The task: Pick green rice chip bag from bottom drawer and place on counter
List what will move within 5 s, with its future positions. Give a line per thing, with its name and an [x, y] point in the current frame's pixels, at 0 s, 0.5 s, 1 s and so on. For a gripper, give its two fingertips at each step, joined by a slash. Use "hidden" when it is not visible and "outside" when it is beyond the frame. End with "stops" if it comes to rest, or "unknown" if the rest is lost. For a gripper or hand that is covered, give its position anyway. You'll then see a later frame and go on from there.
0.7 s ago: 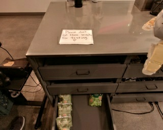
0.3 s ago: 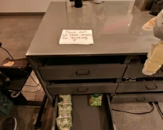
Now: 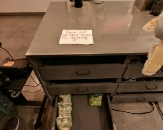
robot gripper: [144, 29]/[146, 73] [132, 48]/[132, 89] [119, 64]/[117, 101] [109, 74]/[107, 107] [108, 76]/[106, 109] [103, 84]/[101, 113] [101, 87]/[99, 113] [101, 90]/[97, 115] [100, 94]/[96, 117] [99, 97]/[95, 119] [100, 99]/[94, 120]

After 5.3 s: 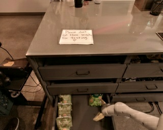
green rice chip bag: [96, 99] [96, 99] [96, 99] [96, 99] [96, 99] [96, 98] [96, 98] [95, 98] [94, 98] [94, 99] [93, 101]
robot gripper: [100, 99]/[94, 120] [100, 99]/[92, 118] [101, 99]/[90, 114] [101, 97]/[89, 111] [102, 95]/[89, 108] [102, 95]/[89, 107] [102, 95]/[90, 105] [101, 96]/[91, 105] [99, 96]/[92, 105] [98, 98]/[92, 106] [98, 100]/[92, 108]

